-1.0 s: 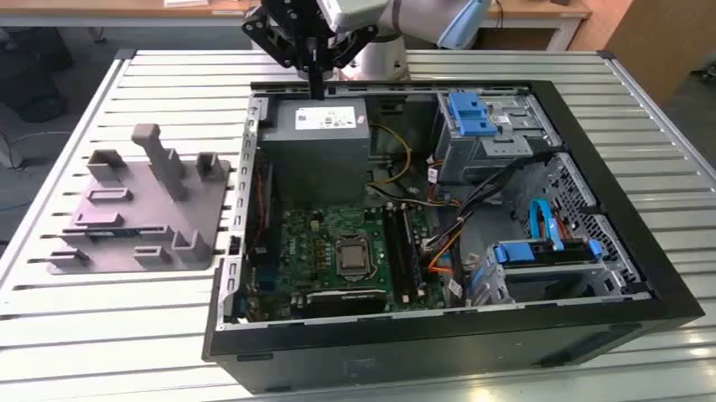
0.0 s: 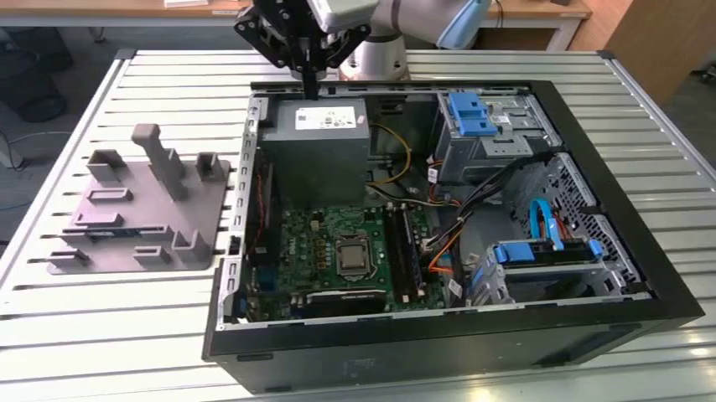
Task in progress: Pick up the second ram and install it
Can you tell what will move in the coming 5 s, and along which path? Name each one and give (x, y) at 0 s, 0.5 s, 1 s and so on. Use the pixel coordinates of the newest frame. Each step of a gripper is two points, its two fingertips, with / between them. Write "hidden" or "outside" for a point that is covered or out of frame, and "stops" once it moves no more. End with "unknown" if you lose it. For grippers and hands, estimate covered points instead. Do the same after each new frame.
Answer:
gripper: (316, 100)/(316, 100) (297, 100)/(297, 100) (277, 101)/(277, 101) (257, 102)/(257, 102) (238, 103)/(238, 103) (224, 104)/(224, 104) (214, 105)/(214, 105) (201, 106)/(201, 106) (190, 106)/(189, 106) (177, 107)/(177, 107) (167, 108)/(166, 108)

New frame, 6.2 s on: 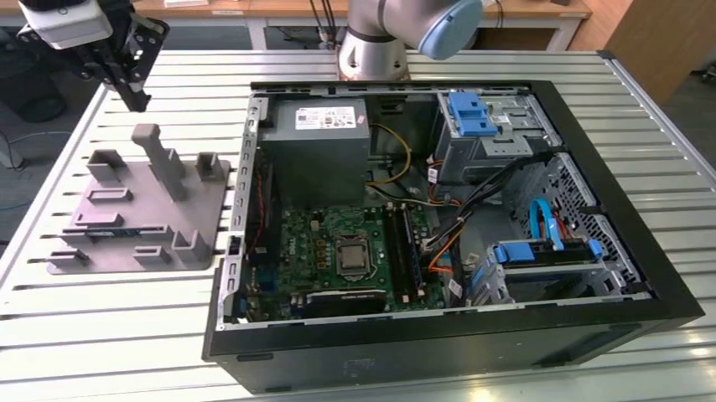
gripper: (145, 111)/(145, 111) (140, 112)/(140, 112) (136, 114)/(136, 114) (134, 116)/(133, 116) (133, 121)/(133, 121) (134, 125)/(134, 125) (134, 130)/(133, 130) (126, 135)/(126, 135) (121, 139)/(121, 139) (117, 142)/(117, 142) (114, 145)/(114, 145)

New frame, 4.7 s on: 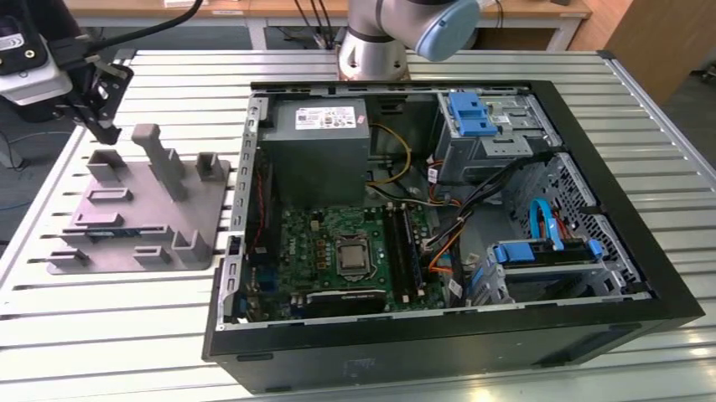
gripper: (116, 143)/(116, 143) (113, 146)/(113, 146) (110, 149)/(110, 149) (107, 152)/(107, 152) (105, 155)/(104, 155) (102, 158)/(102, 158) (100, 161)/(99, 161) (97, 164)/(97, 164) (94, 166)/(94, 166) (93, 170)/(93, 170) (92, 175)/(92, 175)

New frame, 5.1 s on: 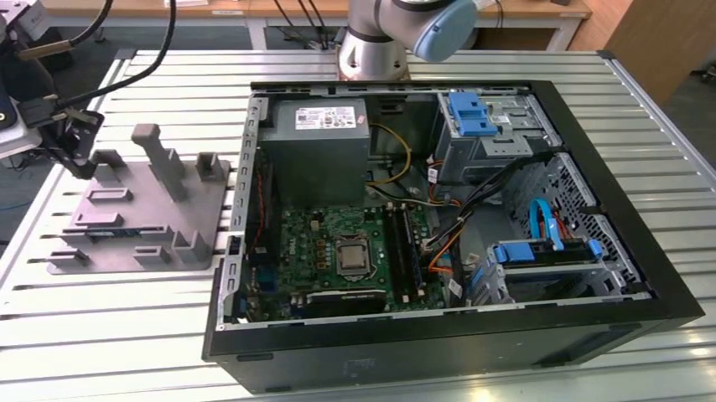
gripper: (92, 177)/(92, 177) (93, 186)/(93, 186) (96, 192)/(96, 192) (97, 194)/(96, 194) (97, 194)/(97, 194) (98, 195)/(98, 195) (100, 197)/(100, 197) (102, 200)/(102, 200) (104, 202)/(104, 202) (107, 206)/(107, 206) (110, 210)/(110, 210)

